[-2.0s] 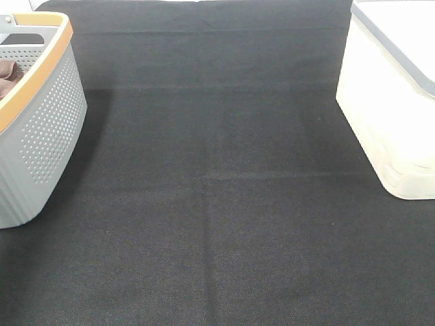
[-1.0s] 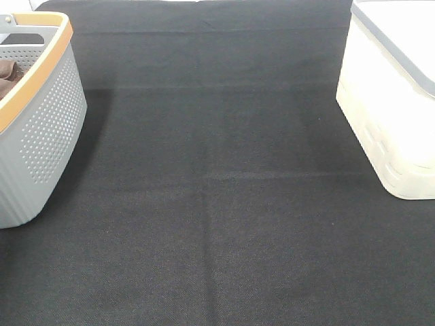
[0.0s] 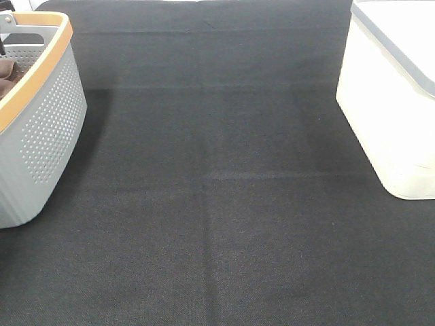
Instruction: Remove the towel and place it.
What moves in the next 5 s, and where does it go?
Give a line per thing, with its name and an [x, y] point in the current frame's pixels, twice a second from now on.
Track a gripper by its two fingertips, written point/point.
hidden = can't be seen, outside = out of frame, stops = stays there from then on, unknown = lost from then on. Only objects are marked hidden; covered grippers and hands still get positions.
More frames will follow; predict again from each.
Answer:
brown towel: [4, 86] [4, 86] [4, 86] [4, 86] [4, 86] [4, 86] [6, 78] [10, 60] [29, 43] [59, 31] [125, 36]

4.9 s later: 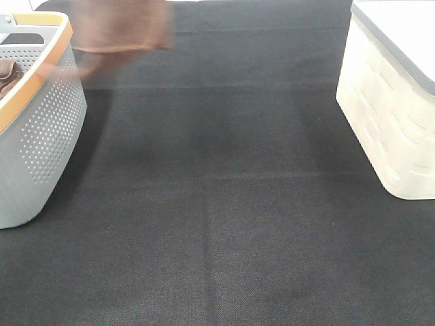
brown towel: [117, 31] [148, 48] [184, 60] [237, 65] [213, 62] [234, 72] [224, 76] [236, 81] [223, 81] [227, 80] [230, 81]
right gripper: outside outside [228, 35]/[225, 10] [217, 38]/[213, 13] [217, 34]/[213, 8] [226, 37]/[221, 12] [225, 48]/[222, 23] [229, 61]/[214, 18] [234, 77]/[219, 20] [226, 97]/[215, 43] [221, 109]/[213, 70]

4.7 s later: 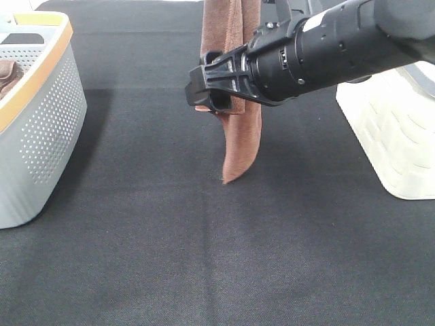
brown towel: [234, 80] [227, 81] [221, 83] [211, 95] [222, 92] [223, 83] [222, 73] [222, 63] [222, 79] [222, 87] [223, 95]
left gripper: outside outside outside outside outside outside outside [150, 20]/[155, 20] [147, 57]/[153, 56] [145, 65]/[150, 64] [142, 68]/[148, 67]
right gripper: [220, 107]/[211, 57] [221, 111]/[215, 81] [222, 115]/[218, 105] [241, 114]/[237, 108] [326, 37]/[322, 32] [324, 29]/[321, 23] [309, 30]/[307, 25] [295, 32]/[293, 27] [297, 50]/[295, 46] [299, 69]/[298, 66] [300, 88]/[302, 87]

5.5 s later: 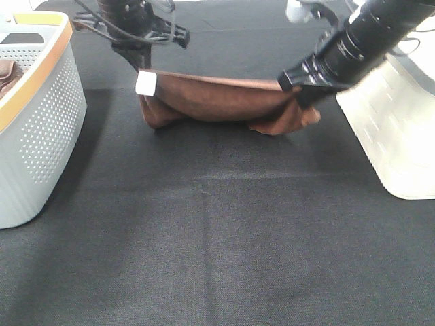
brown towel: [224, 102] [217, 126] [213, 148] [214, 180] [212, 183] [209, 184] stops
left gripper: [140, 71]/[145, 71] [122, 128]/[129, 127] [113, 178]/[120, 177] [87, 196]/[96, 196] outside outside outside outside outside outside outside
right gripper: [301, 106]/[306, 107] [303, 150]/[309, 151] [305, 196]/[311, 198] [320, 218]/[341, 214] [337, 201]/[354, 201] [353, 180]/[367, 185] [367, 163]/[378, 172] outside outside outside outside

